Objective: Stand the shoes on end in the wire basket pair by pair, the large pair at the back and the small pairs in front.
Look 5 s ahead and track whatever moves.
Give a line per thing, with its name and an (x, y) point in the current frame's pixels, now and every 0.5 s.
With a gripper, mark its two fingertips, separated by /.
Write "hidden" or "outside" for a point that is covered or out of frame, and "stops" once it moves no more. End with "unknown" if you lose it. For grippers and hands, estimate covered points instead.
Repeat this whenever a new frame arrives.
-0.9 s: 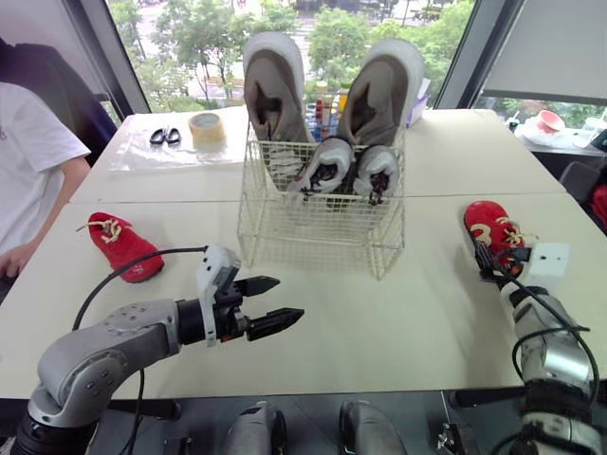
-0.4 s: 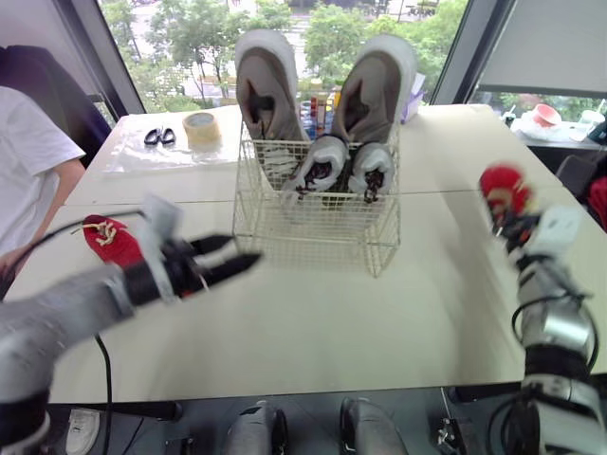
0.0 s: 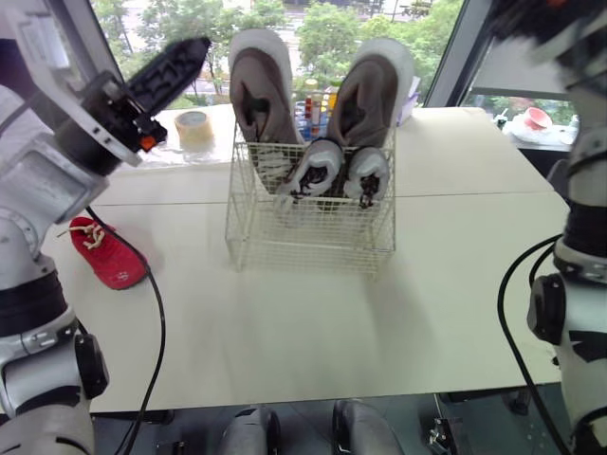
small red shoe with cream laces: hidden (296, 38) (296, 60) (254, 9) (315, 23) (295, 11) (328, 36) (343, 48) (399, 58) (390, 156) (358, 204)
left gripper: (210, 40)/(202, 45) (201, 32)/(196, 40) (229, 46)/(220, 57) (197, 7)/(200, 23) (262, 30)/(258, 45) (242, 12)/(241, 27) (272, 50)/(267, 62) (298, 84)/(286, 90) (281, 149)/(244, 141) (270, 202)/(233, 190) (260, 210)/(227, 199)
right gripper: (494, 14)/(510, 0) (322, 57)/(347, 21) (324, 86)/(349, 45) (433, 20)/(430, 38) (404, 3)/(398, 14) (391, 0)/(384, 13) (395, 0)/(388, 6) (395, 0)/(390, 8) (436, 0)/(433, 9) (403, 137)/(410, 116) (376, 199)/(385, 161)

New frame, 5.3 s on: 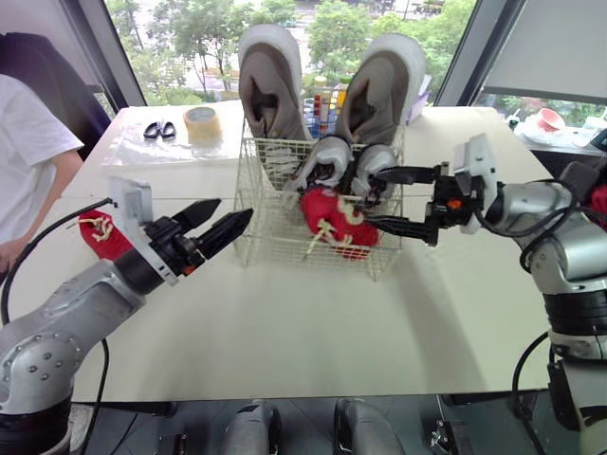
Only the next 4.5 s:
small red shoe with cream laces: (117, 247) (117, 247) (117, 247) (125, 228) (166, 133) (223, 110) (269, 177) (270, 204) (274, 210) (274, 210)
left gripper: (253, 209)/(222, 199) (149, 153)/(134, 145) (105, 171)/(98, 165) (110, 208)/(104, 202) (145, 121)/(138, 111) (203, 104)/(194, 94) (259, 175)/(249, 167) (261, 216)/(241, 203) (250, 270)/(217, 250) (226, 320)/(197, 301)
right gripper: (364, 220)/(373, 175) (370, 247)/(353, 183) (370, 267)/(343, 198) (368, 274)/(344, 210) (375, 246)/(361, 191) (378, 227)/(373, 180) (376, 224)/(376, 180) (379, 228)/(382, 187) (399, 252)/(406, 221) (425, 277)/(436, 256)

